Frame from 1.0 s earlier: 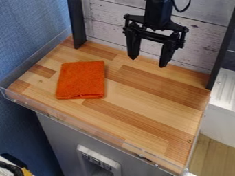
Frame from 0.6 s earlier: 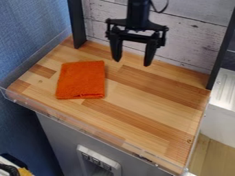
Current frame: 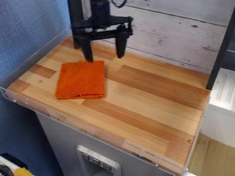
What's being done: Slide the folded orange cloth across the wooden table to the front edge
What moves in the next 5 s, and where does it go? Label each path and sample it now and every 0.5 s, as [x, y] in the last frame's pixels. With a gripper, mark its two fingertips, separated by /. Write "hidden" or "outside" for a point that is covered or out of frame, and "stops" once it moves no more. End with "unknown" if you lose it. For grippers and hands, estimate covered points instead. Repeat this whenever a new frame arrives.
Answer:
folded orange cloth: [81, 80] [81, 80] [81, 80] [81, 80] [81, 80] [81, 80] [82, 80] [86, 84] [105, 103] [114, 117] [121, 119]
black robot gripper: [90, 62]/[120, 58] [75, 63]/[102, 56] [66, 61]/[92, 53] [66, 61]/[92, 54] [77, 63]/[95, 60] [88, 71]/[95, 69] [92, 77]/[96, 76] [96, 84]/[100, 83] [115, 104]/[120, 105] [127, 123]/[132, 124] [133, 127]/[137, 129]

